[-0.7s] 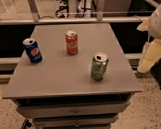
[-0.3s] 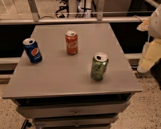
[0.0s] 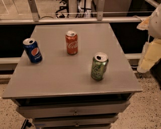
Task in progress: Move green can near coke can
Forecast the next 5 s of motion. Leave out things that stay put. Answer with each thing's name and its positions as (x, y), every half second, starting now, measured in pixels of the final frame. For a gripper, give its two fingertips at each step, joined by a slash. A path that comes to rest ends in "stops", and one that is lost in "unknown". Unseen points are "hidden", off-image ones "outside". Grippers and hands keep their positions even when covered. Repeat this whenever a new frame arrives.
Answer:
green soda can: (100, 67) (100, 67) (100, 67) (100, 67) (100, 67) (100, 67) (99, 67) (99, 67) (98, 67) (95, 59) (93, 49)
robot gripper with yellow fingers: (141, 71)/(137, 27) (132, 72)/(127, 29) (124, 74)/(117, 33) (116, 76)/(107, 37) (108, 78)/(97, 42) (106, 82)/(94, 46) (102, 79)/(93, 52) (98, 75)/(92, 56) (96, 73)/(92, 55) (93, 66)/(89, 48) (90, 56)/(87, 39)

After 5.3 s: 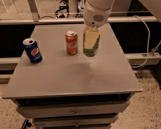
green soda can: (92, 42) (91, 41) (90, 41) (89, 41) (89, 44) (88, 46) (88, 47) (89, 47) (89, 47) (87, 47) (87, 47)
robot gripper with yellow fingers: (88, 48)/(86, 33) (87, 46)/(87, 33) (85, 43)/(87, 33) (84, 43)/(87, 34) (84, 45)/(87, 36) (83, 47)/(86, 38) (83, 48)/(86, 39) (83, 49)/(87, 39) (83, 48)/(87, 39) (80, 52)/(87, 33) (82, 51)/(89, 32)

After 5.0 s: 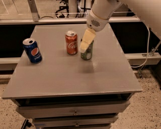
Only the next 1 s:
robot gripper with yellow fingers: (82, 51)/(89, 32) (92, 51)/(98, 27) (105, 53)/(108, 23)

